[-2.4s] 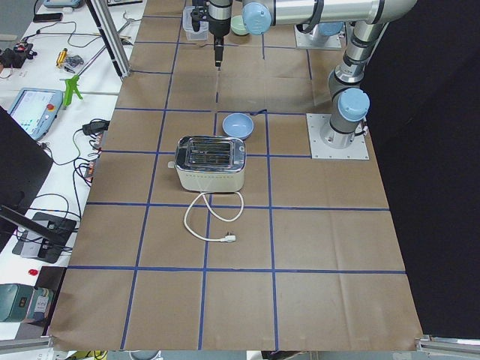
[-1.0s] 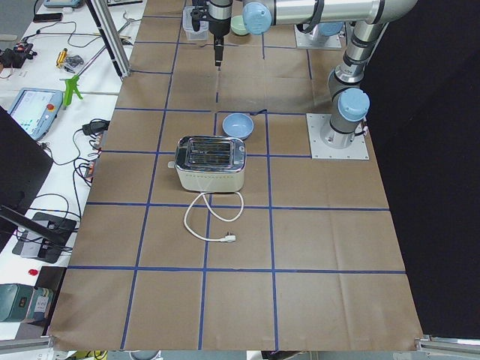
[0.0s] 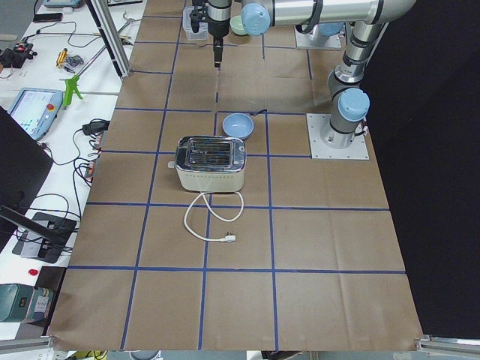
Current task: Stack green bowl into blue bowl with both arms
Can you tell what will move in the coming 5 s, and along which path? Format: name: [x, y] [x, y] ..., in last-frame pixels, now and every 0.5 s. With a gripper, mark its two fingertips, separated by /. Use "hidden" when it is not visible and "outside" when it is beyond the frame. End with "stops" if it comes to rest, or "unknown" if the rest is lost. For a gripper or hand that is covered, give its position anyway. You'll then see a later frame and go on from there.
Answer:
blue bowl: [238, 126] [238, 126] [238, 126] [238, 126] [237, 126] [237, 127] [233, 115] [227, 93] [221, 73] [217, 67] [217, 68]
right gripper: [217, 69]/[217, 65] [226, 87]/[226, 83] [234, 104]/[234, 100] [239, 116]/[238, 112] [237, 117]/[237, 113] [236, 118]/[236, 115] [232, 107]/[232, 104] [226, 84]/[226, 81] [221, 64]/[221, 61] [217, 58]/[217, 55] [218, 60]/[218, 56]

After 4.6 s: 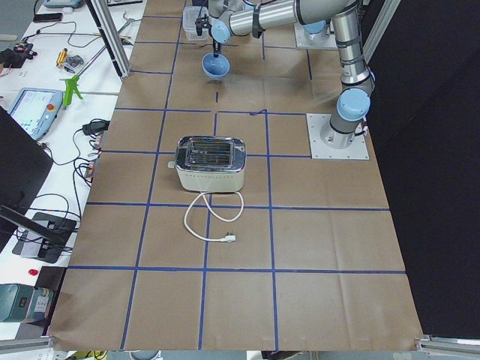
green bowl: [241, 25] hidden hidden hidden hidden hidden [215, 21] [214, 30] [214, 48] [216, 61] [217, 64]
right gripper: [216, 57]/[216, 54] [218, 60]/[218, 57] [219, 61]/[219, 57] [220, 55]/[220, 52] [223, 52]/[223, 49] [229, 53]/[229, 50] [229, 58]/[229, 55] [229, 61]/[229, 58] stops
left gripper: outside outside outside outside outside outside [219, 15]/[221, 13] [219, 24]/[221, 22] [218, 42]/[221, 39] [220, 54]/[222, 51] [221, 54]/[223, 51]

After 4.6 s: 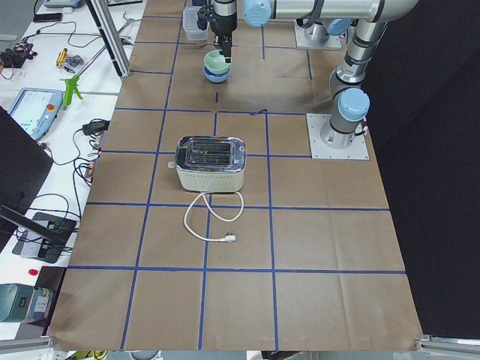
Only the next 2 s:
left gripper: [221, 55]/[223, 52] [222, 54]/[223, 51] [222, 53]/[224, 50] [222, 51]/[224, 48] [223, 44]/[225, 41]

